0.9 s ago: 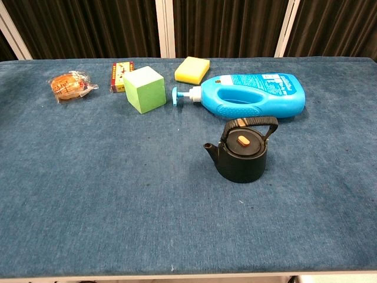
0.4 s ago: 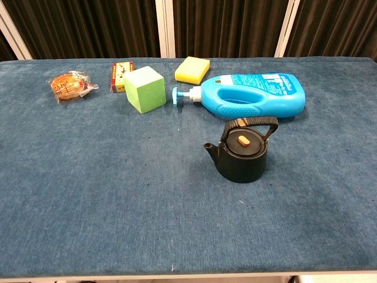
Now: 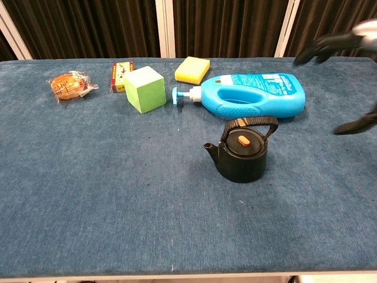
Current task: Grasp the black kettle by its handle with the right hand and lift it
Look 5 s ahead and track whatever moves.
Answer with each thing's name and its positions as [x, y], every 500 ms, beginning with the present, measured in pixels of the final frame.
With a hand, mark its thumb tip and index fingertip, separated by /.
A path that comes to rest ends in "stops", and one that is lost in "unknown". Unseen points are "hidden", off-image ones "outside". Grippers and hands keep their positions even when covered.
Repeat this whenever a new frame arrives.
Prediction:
black kettle: [242, 152] [242, 152] [242, 152] [242, 152] [241, 154] [237, 154] [238, 148] [248, 131] [258, 118] [255, 116] [242, 119]
right robot hand: [334, 131]/[295, 63] [263, 153]/[240, 112] [250, 165]/[241, 133] [250, 171]/[254, 144] [249, 177]/[260, 148] [237, 167]/[256, 134] [224, 151]/[257, 118] [221, 116]/[266, 96] [229, 92]/[275, 82] [222, 99]/[266, 86] [209, 104]/[251, 91]

